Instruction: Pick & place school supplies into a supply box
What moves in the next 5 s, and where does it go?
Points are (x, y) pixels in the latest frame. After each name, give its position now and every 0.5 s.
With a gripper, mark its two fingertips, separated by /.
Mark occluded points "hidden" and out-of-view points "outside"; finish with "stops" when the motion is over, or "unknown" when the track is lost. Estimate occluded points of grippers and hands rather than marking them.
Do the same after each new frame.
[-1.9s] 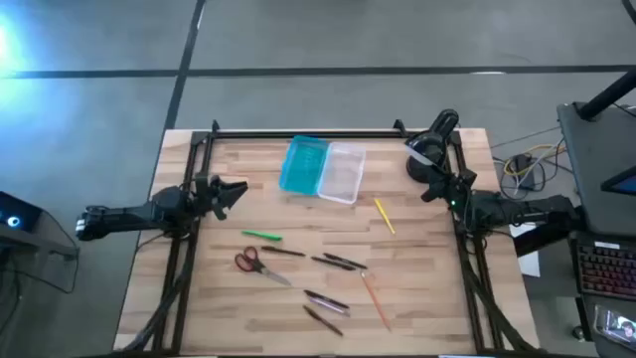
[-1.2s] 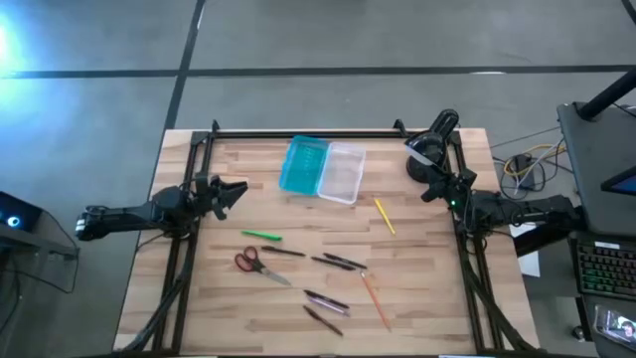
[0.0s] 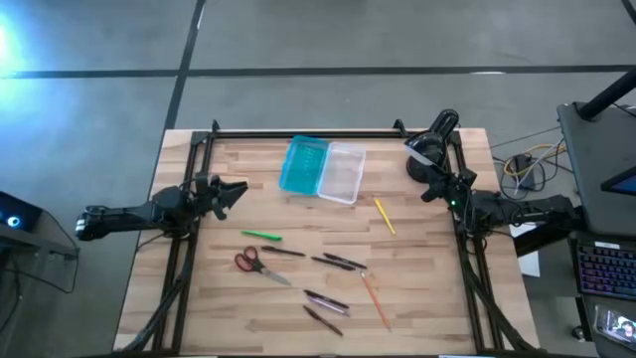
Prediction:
robot's left gripper: (248, 185)/(249, 188) (248, 185)/(249, 188) (248, 185)/(249, 188) (248, 185)/(249, 188) (248, 185)/(249, 188) (248, 185)/(249, 188) (248, 185)/(249, 188) (248, 185)/(249, 188) (248, 185)/(249, 188) (245, 180)/(246, 181) (239, 171)/(238, 170)
robot's right gripper: (426, 164)/(428, 164) (426, 164)/(428, 164) (426, 164)/(428, 164) (426, 164)/(428, 164) (426, 164)/(428, 164) (426, 164)/(428, 164) (426, 164)/(428, 164) (428, 162)/(429, 162) (417, 170)/(417, 170) (414, 172)/(414, 173) (411, 177)/(412, 177)

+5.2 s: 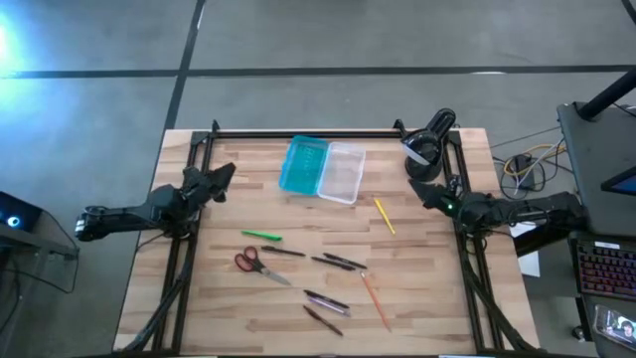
red-handled scissors: (258, 266) (258, 266) (258, 266) (258, 266) (259, 266) (261, 266) (261, 265) (262, 263) (280, 227) (315, 184) (341, 174)
robot's left gripper: (236, 167)/(235, 165) (254, 179)/(255, 179) (243, 240)/(243, 246) (254, 246)/(252, 253) (254, 255)/(252, 261) (250, 258)/(248, 265) (251, 257)/(248, 263) (250, 258)/(249, 261) (257, 251)/(258, 254) (308, 182)/(310, 183) (335, 178)/(337, 179)
robot's right gripper: (407, 182)/(407, 182) (387, 209)/(392, 203) (376, 228)/(381, 219) (377, 229)/(382, 220) (380, 229)/(385, 220) (380, 229)/(385, 220) (380, 228)/(385, 219) (381, 228)/(386, 220) (378, 224)/(384, 216) (391, 207)/(399, 201) (402, 202)/(410, 197)

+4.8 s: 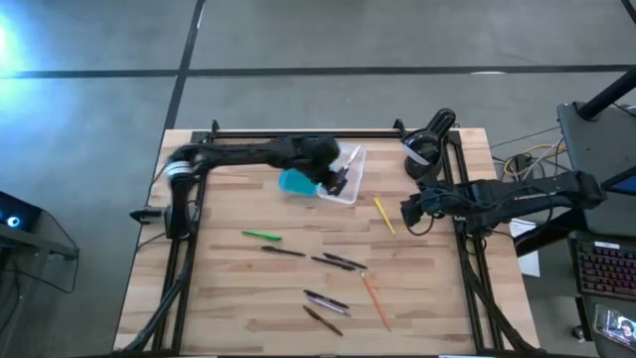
green pen: (262, 235) (262, 235) (262, 235) (262, 235) (262, 235) (262, 235) (294, 207) (326, 180) (335, 169) stops
robot's left gripper: (333, 180)/(335, 181) (333, 180)/(335, 182) (331, 171)/(336, 176) (306, 201)/(307, 208) (267, 229)/(266, 237) (264, 232)/(263, 239) (267, 236)/(267, 237) (326, 178)/(326, 178) (330, 161)/(333, 162) (329, 173)/(331, 178) (292, 221)/(293, 228)
robot's right gripper: (401, 203)/(409, 199) (400, 199)/(408, 194) (401, 200)/(408, 194) (394, 206)/(401, 200) (386, 218)/(392, 210) (386, 221)/(392, 214) (386, 217)/(392, 210) (387, 203)/(395, 200) stops

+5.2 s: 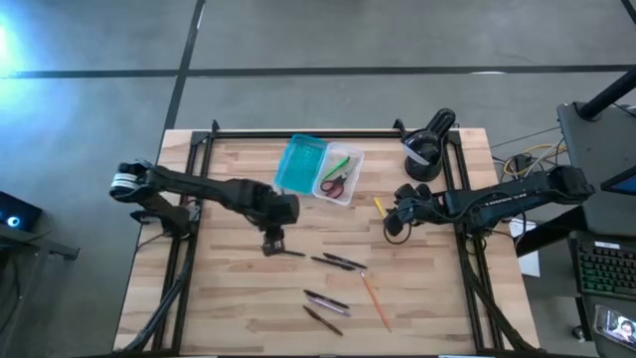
black pen: (283, 251) (283, 251) (284, 250) (284, 249) (290, 246) (299, 243) (313, 221) (330, 185) (336, 174) stops
robot's left gripper: (282, 230)/(282, 236) (280, 238)/(280, 244) (287, 251)/(286, 257) (286, 245)/(286, 251) (286, 246)/(287, 249) (291, 245)/(291, 246) (316, 227)/(317, 227) (330, 169)/(330, 169) (337, 164)/(341, 165) (335, 152)/(341, 155) (309, 158)/(314, 160)
robot's right gripper: (386, 210)/(393, 204) (386, 212)/(393, 205) (386, 212)/(393, 206) (387, 212)/(394, 206) (389, 213)/(396, 207) (389, 208)/(396, 203) (393, 195)/(402, 191) (397, 193)/(406, 190) (396, 204)/(404, 200) (384, 211)/(392, 207) (377, 216)/(385, 213)

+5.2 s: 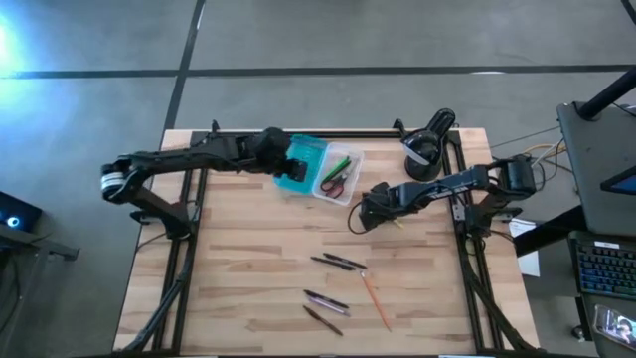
yellow pencil: (387, 215) (366, 199) (345, 182) stops
robot's left gripper: (297, 166)/(303, 167) (279, 170)/(284, 171) (273, 172)/(279, 173) (274, 175)/(279, 177) (282, 193)/(286, 196) (289, 213)/(291, 218) (333, 255)/(332, 257) (358, 269)/(357, 270) (367, 275)/(365, 276) stops
robot's right gripper: (380, 215)/(385, 213) (359, 199)/(360, 199) (337, 174)/(341, 175) (337, 176)/(346, 171) (370, 235)/(378, 227) (388, 296)/(394, 287) (415, 325)/(416, 316) (410, 346)/(408, 332) (397, 342)/(396, 330) (398, 343)/(395, 326) (391, 340)/(391, 335)

